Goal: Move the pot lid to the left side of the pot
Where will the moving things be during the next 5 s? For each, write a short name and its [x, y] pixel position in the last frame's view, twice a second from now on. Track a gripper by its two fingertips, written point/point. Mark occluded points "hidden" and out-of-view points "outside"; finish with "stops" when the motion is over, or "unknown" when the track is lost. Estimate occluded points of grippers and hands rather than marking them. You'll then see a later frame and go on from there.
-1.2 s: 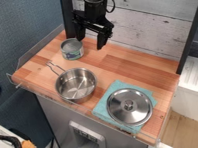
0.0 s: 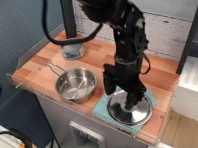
round steel pot lid: [130, 107] [130, 107] [130, 104] [126, 76] [86, 48] [66, 50] [46, 52] [26, 54] [29, 58] [37, 63] [42, 66]
steel pot with wire handle: [75, 85] [75, 85] [75, 85] [75, 85] [75, 85] [75, 85] [75, 85] [75, 85] [77, 85] [78, 86] [79, 86]
black robot gripper: [109, 94]/[128, 110] [118, 103]/[131, 112] [124, 106]/[130, 109] [121, 77]/[128, 80] [80, 49]/[88, 49] [61, 51]/[69, 51] [41, 53]/[49, 53] [21, 55]/[29, 55] [24, 59]/[32, 60] [33, 64]/[41, 65] [39, 67]/[46, 68]

